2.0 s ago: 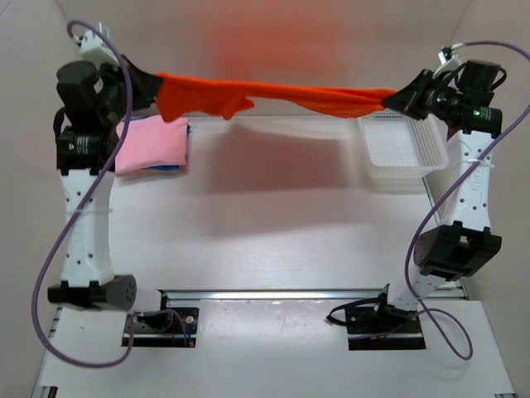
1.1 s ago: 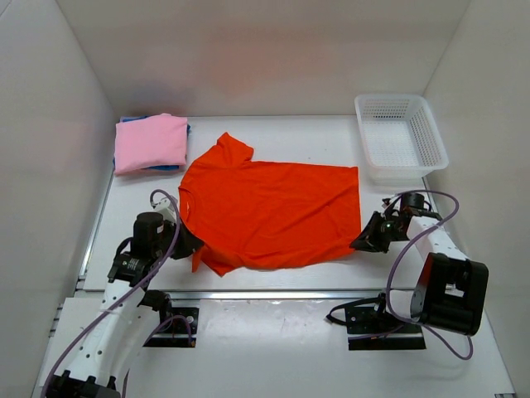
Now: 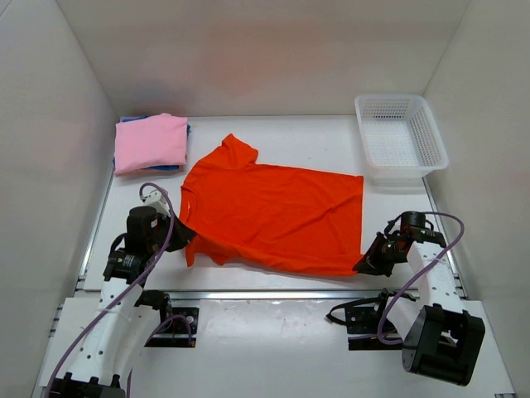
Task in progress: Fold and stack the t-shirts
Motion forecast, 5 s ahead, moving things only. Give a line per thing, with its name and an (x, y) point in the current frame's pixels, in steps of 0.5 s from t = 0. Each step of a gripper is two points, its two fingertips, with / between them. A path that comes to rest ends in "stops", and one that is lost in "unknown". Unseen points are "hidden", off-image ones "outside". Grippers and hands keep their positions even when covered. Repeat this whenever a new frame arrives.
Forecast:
robot's left gripper: (194, 232)/(194, 232) (191, 224)/(191, 224) (193, 217)/(193, 217) (194, 210)/(196, 209) (190, 188)/(195, 186) (184, 213)/(194, 211) (192, 227)/(195, 227) (196, 197)/(196, 197) (197, 183)/(197, 183) stops
robot's right gripper: (354, 268)/(356, 270) (351, 264)/(353, 266) (352, 248)/(354, 250) (351, 244)/(353, 246) (354, 221)/(359, 231) (351, 219)/(359, 225) (351, 221)/(360, 226) (350, 224)/(358, 229) (345, 227)/(354, 230) (331, 231)/(340, 228) (321, 235)/(329, 230)

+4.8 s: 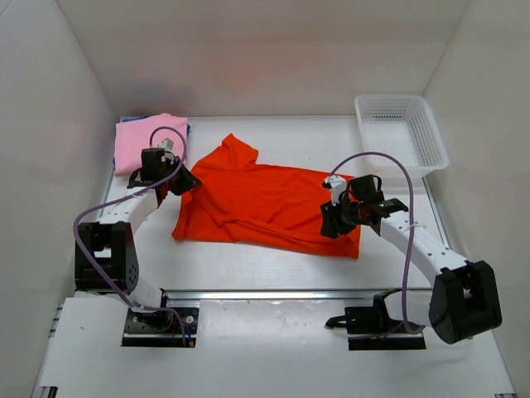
robot's left gripper: (200, 182)/(200, 182) (201, 183)/(201, 183) (201, 185)/(201, 185) (200, 183)/(202, 182) (198, 188)/(202, 187) (208, 231)/(212, 230) (209, 241)/(212, 241) (203, 251)/(205, 251) (185, 237)/(188, 237) (173, 235)/(173, 235) (165, 211)/(165, 211)
robot's right gripper: (322, 233)/(330, 228) (318, 242)/(325, 237) (321, 239)/(323, 238) (328, 221)/(332, 219) (331, 220)/(336, 219) (332, 243)/(335, 243) (341, 233)/(344, 232) (343, 237)/(346, 237) (344, 237)/(346, 237) (344, 237)/(346, 237) (352, 237)/(355, 236)

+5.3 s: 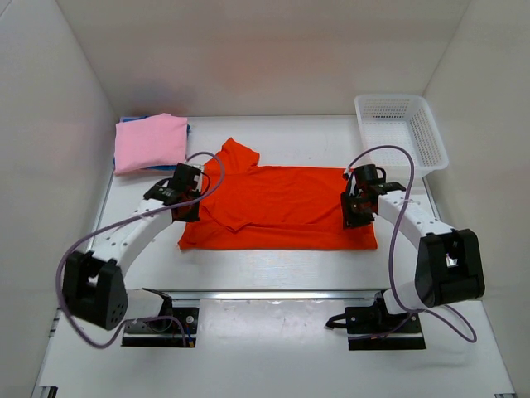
robot's left gripper: (190, 217)/(190, 217) (198, 236)/(198, 236) (194, 237)/(195, 237) (187, 242)/(187, 242) (180, 237)/(180, 237) (190, 179)/(203, 181) (204, 154)/(221, 157) (216, 158)/(221, 158) (212, 172)/(212, 172) (201, 178)/(201, 178) (195, 177)/(195, 177)
robot's right gripper: (344, 227)/(351, 226) (344, 233)/(352, 233) (346, 227)/(354, 228) (340, 232)/(349, 232) (342, 246)/(351, 247) (334, 211)/(351, 211) (325, 201)/(340, 201) (324, 198)/(339, 199) (331, 197)/(347, 199) (334, 175)/(350, 178) (335, 171)/(349, 174)

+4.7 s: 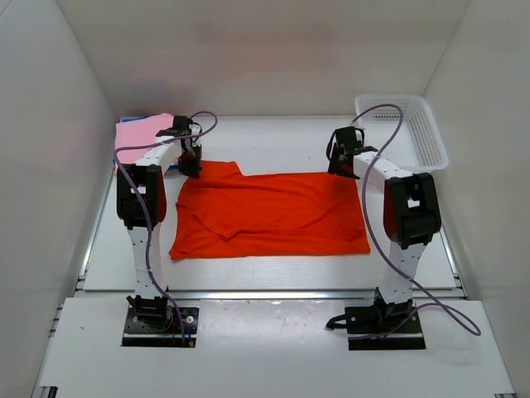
orange t-shirt: (267, 213) (267, 213) (267, 213) (267, 212) (267, 211) (267, 211) (267, 215) (268, 223) stops
robot's left gripper: (197, 178)/(197, 178) (195, 177)/(195, 177) (195, 178)/(195, 178) (195, 179)/(195, 179) (196, 179)/(196, 179) (196, 179)/(196, 179) (191, 174)/(191, 174) (189, 202)/(189, 202) (186, 215)/(186, 215) (177, 212)/(178, 212) (189, 204)/(189, 204)
robot's right gripper: (335, 172)/(350, 175) (334, 171)/(347, 174) (339, 171)/(341, 172) (337, 170)/(348, 173) (337, 168)/(348, 171) (340, 168)/(342, 169) (340, 171)/(342, 171) (350, 190)/(353, 191) (348, 199)/(350, 200) (359, 207)/(369, 212) (343, 197)/(346, 197)

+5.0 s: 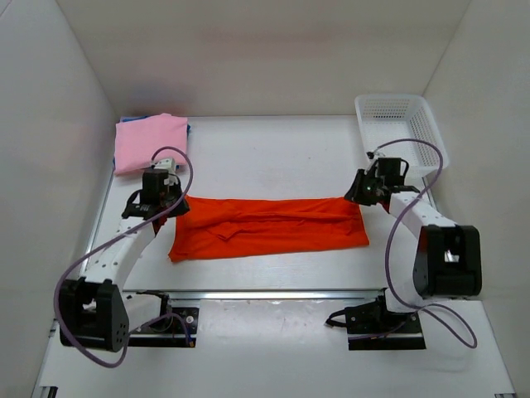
orange t-shirt: (268, 226) (268, 226) (266, 215) (256, 223) (255, 225) (262, 219) (277, 204) (272, 203) stops
robot's left gripper: (187, 205)/(187, 204) (214, 222)/(214, 222) (233, 176)/(233, 176) (250, 169)/(250, 169) (210, 199)/(210, 199) (227, 188)/(227, 188) (262, 162)/(262, 162) (248, 153)/(248, 153) (254, 192)/(254, 192) (240, 264)/(240, 264) (251, 263)/(253, 263)
robot's right gripper: (345, 197)/(348, 198) (343, 213)/(346, 213) (334, 231)/(336, 231) (307, 252)/(309, 253) (311, 251)/(313, 251) (321, 254)/(323, 254) (291, 258)/(293, 258) (274, 260)/(277, 260) (299, 232)/(305, 233) (295, 269)/(303, 270) (294, 274)/(296, 274)

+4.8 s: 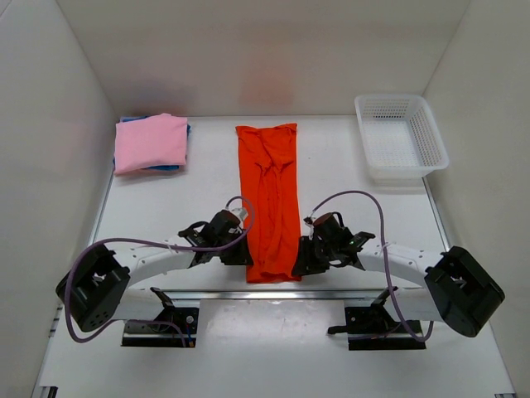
orange t-shirt: (271, 203) (272, 204) (274, 206) (274, 206) (274, 208) (273, 203) (271, 189) (270, 183) (270, 183) (269, 186) (267, 199)
robot's left gripper: (250, 263)/(252, 263) (248, 271)/(248, 271) (245, 272)/(246, 272) (251, 274)/(255, 274) (262, 283)/(262, 283) (247, 284)/(247, 284) (242, 215)/(242, 215) (237, 182)/(245, 178) (235, 231)/(243, 228) (243, 224)/(244, 223) (241, 233)/(241, 233)
robot's right gripper: (293, 273)/(299, 273) (300, 272)/(303, 272) (309, 274)/(315, 275) (309, 275)/(318, 276) (309, 280)/(311, 280) (308, 291)/(309, 291) (296, 220)/(298, 221) (303, 177)/(310, 180) (300, 232)/(308, 236) (295, 227)/(298, 229) (300, 228)/(301, 229)

